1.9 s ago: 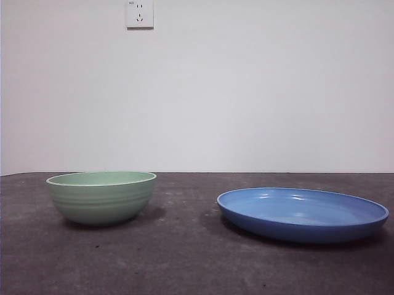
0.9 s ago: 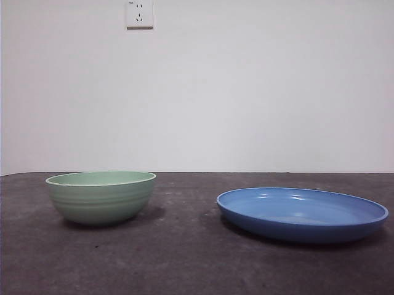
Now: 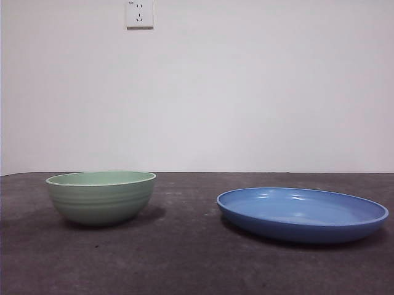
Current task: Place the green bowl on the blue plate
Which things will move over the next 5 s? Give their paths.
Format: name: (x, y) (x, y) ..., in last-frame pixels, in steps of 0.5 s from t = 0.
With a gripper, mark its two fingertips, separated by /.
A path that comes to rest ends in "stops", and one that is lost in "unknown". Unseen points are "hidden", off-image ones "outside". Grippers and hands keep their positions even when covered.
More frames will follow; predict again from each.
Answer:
green bowl: (101, 198) (101, 198) (101, 198) (101, 198) (101, 198) (101, 198) (101, 198) (102, 198) (133, 162) (208, 135) (269, 167)
left gripper: outside outside outside outside (23, 100)/(78, 74) (31, 132)/(85, 116) (42, 177)/(89, 168) (56, 189)/(77, 184) (92, 151)/(98, 150) (164, 128)/(169, 126) (221, 162)/(226, 160)

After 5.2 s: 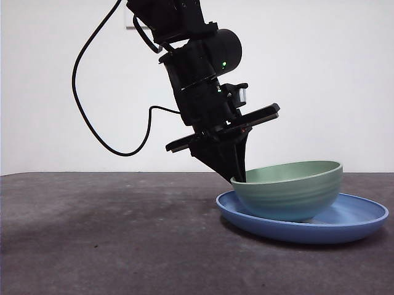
left gripper: (238, 186)/(244, 183) (228, 188)/(259, 178) (189, 51)/(217, 33) (109, 41)/(136, 10) (102, 53)/(125, 0) stops
right gripper: outside outside outside outside outside outside outside (368, 158)/(393, 171) (355, 189)/(389, 202) (358, 206)/(380, 213) (362, 209)/(368, 212)

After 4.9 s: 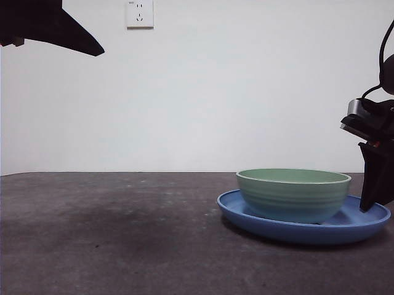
green bowl: (294, 196) (290, 193) (277, 160) (243, 148) (210, 157) (191, 180) (183, 191) stops
blue plate: (303, 216) (301, 214) (285, 178) (250, 168) (215, 177) (195, 199) (188, 209) stops
right gripper: (363, 210)/(369, 213) (359, 204)/(365, 206) (343, 173)/(348, 176) (311, 161)/(315, 164) (278, 170)/(283, 172) (259, 190)/(263, 193) (250, 197)/(260, 203) (248, 197)/(268, 208) (259, 154)/(282, 165) (273, 64)/(296, 80) (288, 22)/(312, 48)

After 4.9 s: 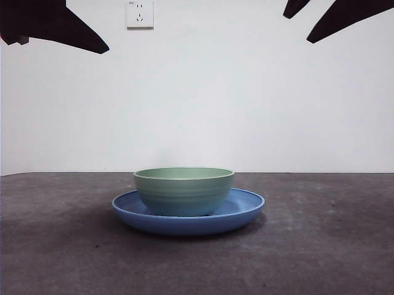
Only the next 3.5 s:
left gripper: (106, 51)/(127, 0) (107, 51)/(127, 0) (108, 45)/(123, 0) (113, 30)/(119, 16) (114, 27)/(118, 20) (105, 12)/(108, 6) outside outside
right gripper: (286, 17)/(309, 41) (299, 45)/(322, 74) (297, 44)/(314, 67) (297, 49)/(304, 58) stops

